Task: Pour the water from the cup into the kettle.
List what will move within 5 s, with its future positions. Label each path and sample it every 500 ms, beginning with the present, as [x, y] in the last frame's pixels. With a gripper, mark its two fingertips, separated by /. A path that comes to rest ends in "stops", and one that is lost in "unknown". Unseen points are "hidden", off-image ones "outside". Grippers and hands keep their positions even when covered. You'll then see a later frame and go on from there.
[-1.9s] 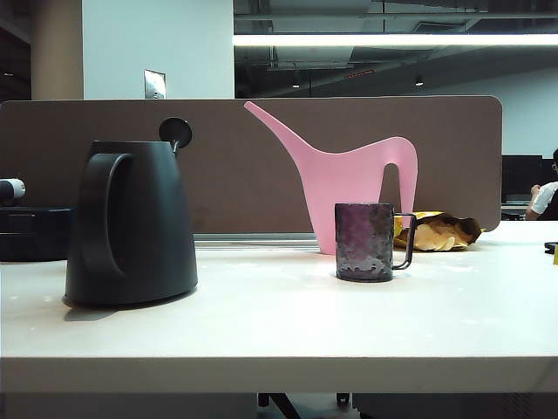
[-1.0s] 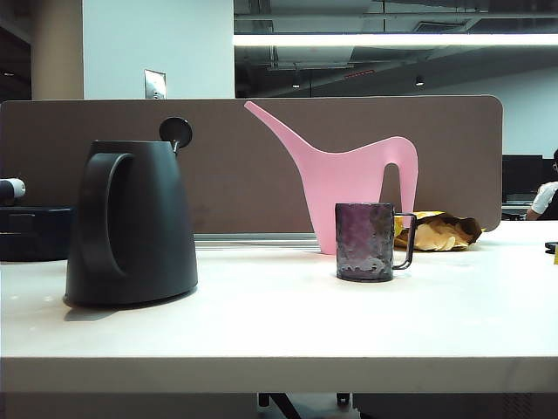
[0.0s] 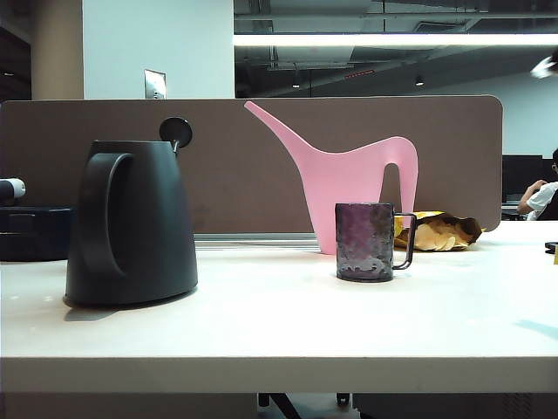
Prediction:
dark textured glass cup: [368, 242] [368, 242] [368, 242] [365, 241] [364, 233] [362, 185] [360, 136] [297, 69] [235, 56] [197, 83] [192, 103]
robot's right gripper: [544, 42]/[547, 45] [454, 137]/[490, 148] [406, 208]/[447, 217] [389, 231]/[426, 239] [390, 230]/[425, 237] [391, 246]/[394, 247] [394, 178]/[395, 178] [316, 69]/[317, 69] [249, 41]/[250, 41] [215, 55]/[216, 54] [184, 65]/[185, 64]

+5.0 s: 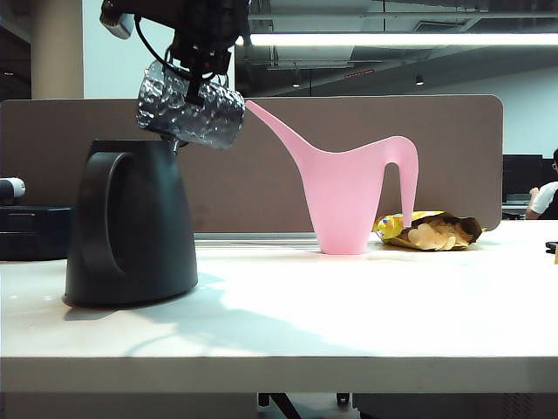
dark textured glass cup: [192, 104] [184, 86] [176, 88] [174, 94] [174, 102] [178, 104] [181, 103] [177, 82] [245, 23] [326, 17] [368, 61]
robot's right gripper: [185, 66]/[185, 65] [180, 58]/[180, 56] [157, 43]/[158, 42] [161, 58]/[161, 56] [158, 67]/[158, 65] [163, 67]/[163, 65] [164, 66]/[164, 64] [167, 44]/[167, 42] outside [368, 5]/[369, 4] [397, 58]/[399, 58]

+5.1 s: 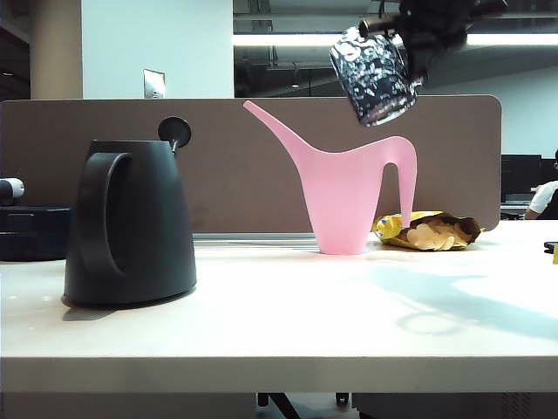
dark textured glass cup: [376, 76] [386, 133] [384, 187] [375, 225] [373, 236] [372, 244] stops
robot's right gripper: [406, 74]/[408, 74] [417, 139]/[419, 139] [412, 196]/[414, 196] [405, 232]/[407, 233] [406, 249]/[407, 249] [398, 250]/[416, 253] [413, 244]/[432, 246] [446, 191]/[449, 191] [523, 80]/[524, 80] outside outside

